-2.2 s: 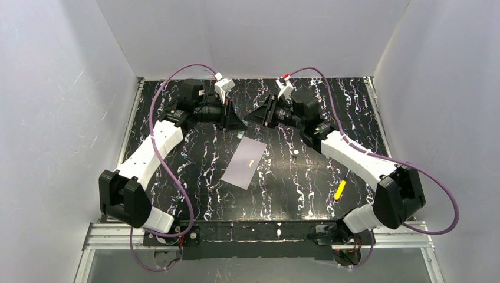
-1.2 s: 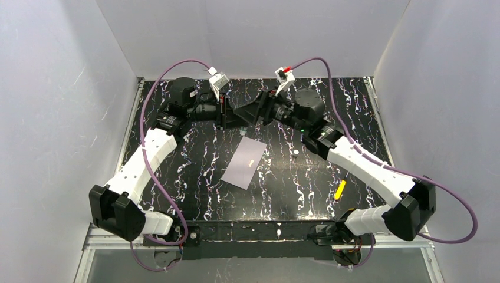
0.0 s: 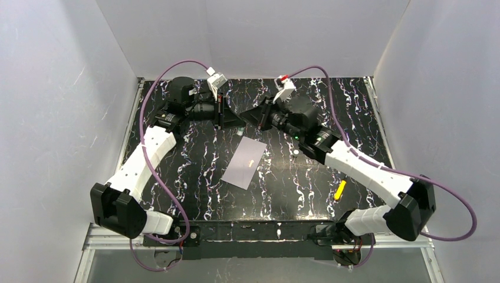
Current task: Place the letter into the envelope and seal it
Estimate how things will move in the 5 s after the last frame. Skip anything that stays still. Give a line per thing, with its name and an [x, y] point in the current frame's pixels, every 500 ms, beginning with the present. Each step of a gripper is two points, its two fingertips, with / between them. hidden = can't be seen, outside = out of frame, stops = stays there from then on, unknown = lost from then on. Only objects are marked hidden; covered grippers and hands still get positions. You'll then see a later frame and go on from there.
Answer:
green and white glue stick: [241, 127] [241, 137] [240, 134] [240, 130] [240, 129] [237, 135] [237, 127] [229, 112] [224, 107] [225, 108] [228, 117]
robot's left gripper: [244, 122]/[246, 123] [244, 137]/[243, 139] [246, 127]/[246, 129] [243, 120]/[244, 122] [243, 120]/[244, 121] [241, 138]/[240, 141] [244, 123]/[244, 124] [229, 107]/[231, 106] [230, 108]/[232, 106] [231, 109]/[233, 107] [224, 115]/[235, 109]
robot's right gripper: [243, 113]/[244, 113] [243, 129]/[243, 127] [244, 106]/[252, 100] [236, 107]/[242, 107] [234, 108]/[237, 107] [233, 132]/[233, 128] [234, 107]/[246, 99] [234, 116]/[249, 113] [226, 120]/[239, 116] [229, 115]/[232, 115] [228, 124]/[231, 121]

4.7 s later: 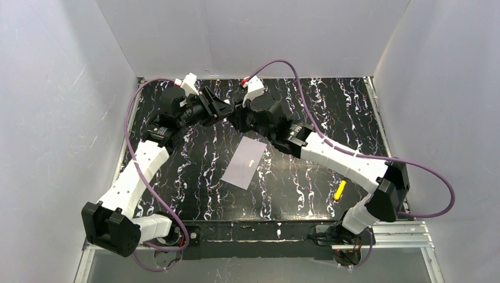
green and white glue stick: [226, 109] [229, 122] [232, 129] [231, 129] [228, 125] [224, 127] [224, 128] [224, 128] [227, 124] [233, 98] [236, 90]
small white glue cap: hidden hidden hidden hidden [295, 152] [295, 152] [295, 152] hidden hidden [255, 101] [251, 94]
robot's left gripper: [228, 113]/[235, 108] [230, 119]/[236, 115] [232, 124]/[234, 123] [233, 126]/[234, 125] [225, 120]/[227, 119] [222, 123]/[225, 122] [222, 124]/[225, 123] [222, 124]/[225, 123] [224, 121]/[227, 120] [232, 94]/[233, 91] [234, 88]/[234, 84]
robot's right gripper: [230, 116]/[233, 115] [229, 129]/[231, 126] [231, 132]/[233, 129] [230, 140]/[241, 123] [278, 115]/[295, 115] [296, 149]/[309, 149] [292, 152]/[302, 152] [293, 151]/[297, 151] [282, 133]/[284, 133] [256, 99]/[257, 100] [252, 90]/[253, 92]

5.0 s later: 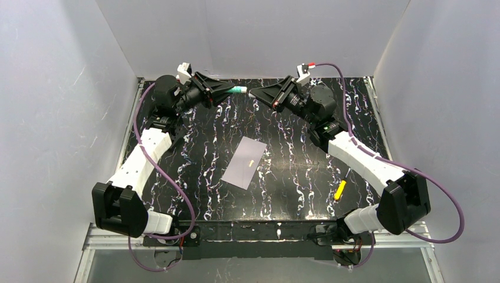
green and white glue stick: [236, 90] [237, 87] [238, 84] [238, 84] [239, 84] [240, 85] [241, 86] [243, 81] [244, 80] [248, 90] [254, 105]
small white glue cap: [251, 94] [250, 90] [250, 86] [250, 85] [249, 85] [250, 86] [250, 88] [251, 82] [252, 82] [256, 93] [260, 107]
robot's left gripper: [235, 88]/[234, 84] [236, 85]/[235, 82] [237, 83]/[236, 79] [238, 82]/[237, 78] [238, 83]/[238, 80] [240, 89]/[240, 86] [243, 86]/[243, 83] [245, 79]/[245, 77] [247, 77]/[248, 75] [248, 72]/[249, 71] [254, 87]/[254, 86]
robot's right gripper: [252, 91]/[253, 92] [252, 86]/[252, 88] [252, 83]/[252, 84] [252, 83]/[252, 85] [251, 83]/[251, 84] [249, 89]/[250, 90] [248, 86]/[248, 87] [249, 80]/[249, 81] [250, 79]/[250, 81] [252, 73]/[251, 74] [258, 82]/[260, 86]

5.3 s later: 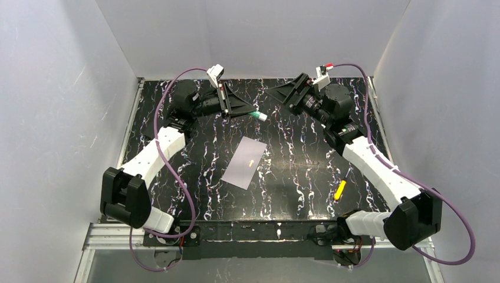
green and white glue stick: [257, 115] [266, 138] [275, 160] [279, 171] [293, 171] [315, 167] [328, 165] [332, 166] [329, 166] [324, 166] [320, 166]
small white glue cap: [263, 117] [271, 141] [279, 165] [282, 176] [295, 176] [317, 173] [330, 172] [335, 171] [331, 172] [326, 173] [322, 174]
robot's left gripper: [256, 110]/[257, 109] [259, 130]/[261, 128] [277, 159]/[280, 157] [280, 170]/[283, 169] [278, 170]/[284, 167] [277, 164]/[285, 161] [272, 150]/[280, 147] [265, 148]/[274, 145] [245, 137]/[258, 133] [171, 121]/[198, 117] [125, 132]/[156, 125]
robot's right gripper: [267, 90]/[275, 98] [274, 109]/[290, 110] [291, 132]/[309, 136] [288, 157]/[296, 160] [285, 160]/[290, 163] [297, 149]/[309, 153] [328, 155]/[340, 161] [327, 157]/[337, 164] [322, 148]/[338, 158] [341, 121]/[360, 133] [364, 101]/[387, 115]

